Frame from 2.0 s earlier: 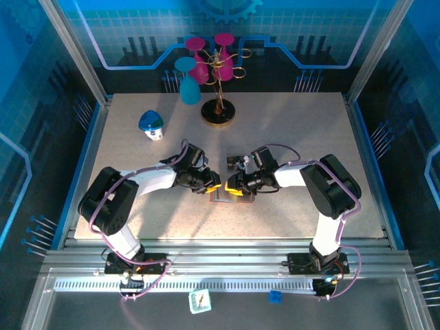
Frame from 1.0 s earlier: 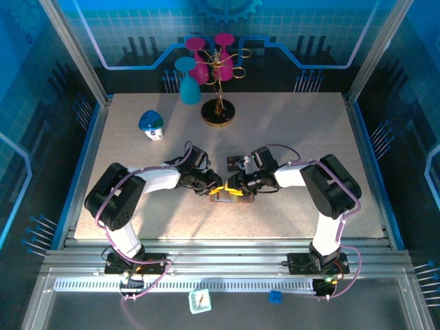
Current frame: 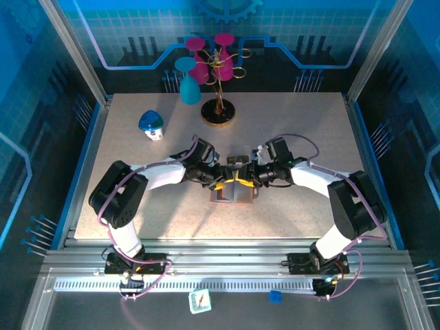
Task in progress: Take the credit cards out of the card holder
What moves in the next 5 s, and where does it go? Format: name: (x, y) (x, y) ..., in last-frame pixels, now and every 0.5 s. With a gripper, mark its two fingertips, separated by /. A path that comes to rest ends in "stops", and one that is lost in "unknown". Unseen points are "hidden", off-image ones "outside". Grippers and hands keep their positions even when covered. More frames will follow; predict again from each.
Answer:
robot's left gripper: (226, 185)/(232, 180) (233, 185)/(244, 178) (237, 187)/(248, 181) (238, 187)/(249, 181) (240, 185)/(250, 179) (226, 179)/(236, 172) (216, 181)/(226, 173) stops
robot's right gripper: (236, 178)/(240, 181) (244, 173)/(248, 176) (250, 173)/(254, 176) (252, 174)/(256, 177) (252, 173)/(256, 176) (247, 176)/(251, 179) (232, 196)/(237, 198) (237, 208)/(245, 210) (238, 202)/(247, 203) (241, 199)/(249, 201) (243, 195)/(252, 196)

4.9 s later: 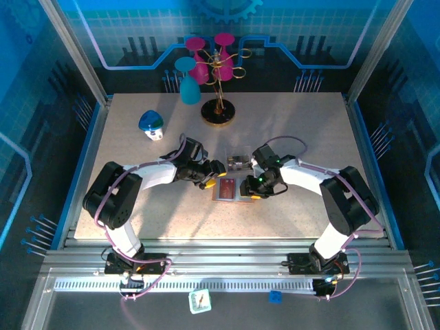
robot's left gripper: (215, 182)/(225, 174) (217, 182)/(225, 175) (219, 183)/(222, 182) (218, 187)/(219, 187) (217, 188)/(218, 188) (217, 188)/(218, 187) (221, 187)/(222, 187) (220, 189)/(220, 189) stops
robot's right gripper: (243, 195)/(251, 196) (237, 190)/(245, 191) (226, 182)/(232, 185) (226, 184)/(232, 187) (228, 187)/(234, 189) (230, 185)/(236, 188) (231, 180)/(236, 182) (231, 181)/(236, 184) (231, 182)/(236, 185) (232, 183)/(236, 185) (235, 187)/(239, 190)

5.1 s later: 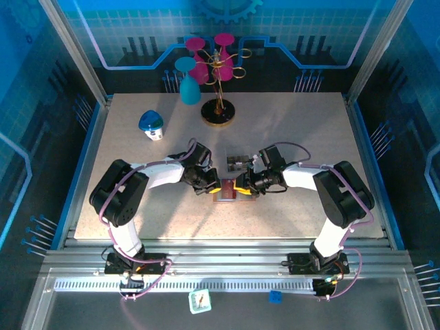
red credit card: (229, 189) (229, 189) (229, 189) (229, 189) (229, 189) (230, 189) (236, 188) (239, 189) (241, 184) (243, 174) (245, 160)
robot's left gripper: (219, 189)/(219, 189) (220, 187)/(221, 187) (220, 189)/(220, 189) (220, 189)/(220, 189) (221, 189)/(221, 189) (220, 189)/(221, 189) (220, 189)/(221, 189) (220, 189)/(220, 189) (220, 187)/(221, 186) (218, 180)/(220, 179) (213, 175)/(215, 175)
robot's right gripper: (235, 187)/(238, 190) (234, 187)/(237, 189) (234, 187)/(237, 190) (234, 187)/(236, 189) (234, 188)/(235, 189) (236, 188)/(236, 188) (241, 188)/(241, 188) (244, 187)/(245, 187) (246, 186)/(246, 186) (247, 172)/(247, 172) (249, 159)/(249, 159)

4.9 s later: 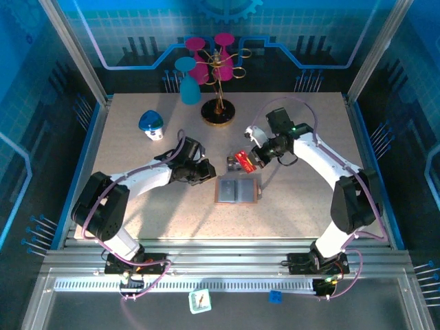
red credit card: (245, 162) (245, 153) (241, 145) (240, 148) (240, 152) stops
robot's right gripper: (249, 160)/(249, 160) (247, 151)/(247, 151) (243, 141)/(243, 141) (242, 146)/(242, 146) (241, 152)/(241, 152) (240, 152)/(240, 147) (240, 157)/(241, 148) (240, 153)/(241, 143) (240, 144)/(242, 134) (241, 147)/(242, 137) (240, 149)/(241, 139)

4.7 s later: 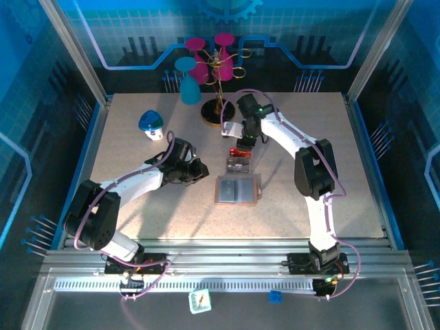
robot's left gripper: (206, 175)/(208, 174) (206, 175)/(208, 174) (207, 177)/(209, 176) (209, 180)/(211, 179) (214, 181)/(215, 180) (217, 184)/(218, 183) (215, 189)/(216, 189) (215, 189)/(215, 189) (216, 189)/(216, 189) stops
robot's right gripper: (240, 148)/(241, 138) (240, 149)/(241, 139) (235, 151)/(238, 140) (230, 171)/(236, 166) (223, 178)/(228, 178) (222, 186)/(227, 187) (226, 190)/(230, 191) (228, 191)/(232, 193) (230, 190)/(234, 192) (233, 191)/(237, 192) (235, 192)/(237, 193)

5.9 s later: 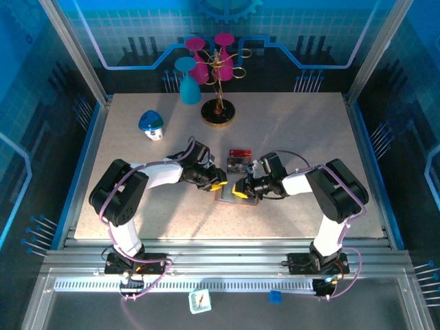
brown card holder with clear sleeves: (238, 192) (235, 191) (233, 191) (232, 190) (232, 190) (232, 190) (232, 190) (235, 190) (248, 190) (262, 191) (271, 191)
robot's left gripper: (221, 186)/(226, 182) (216, 187)/(223, 183) (218, 186)/(222, 184) (215, 189)/(222, 184) (215, 189)/(222, 185) (215, 186)/(221, 183) (217, 188)/(222, 185) (220, 187)/(225, 184) (231, 184)/(236, 181) stops
robot's right gripper: (233, 191)/(235, 193) (228, 189)/(229, 191) (228, 189)/(229, 191) (228, 189)/(229, 191) (228, 189)/(229, 191) (228, 189)/(229, 191) (228, 190)/(229, 191) (231, 185)/(233, 187) (245, 177)/(249, 179) (244, 187)/(248, 190) (260, 188)/(269, 191)

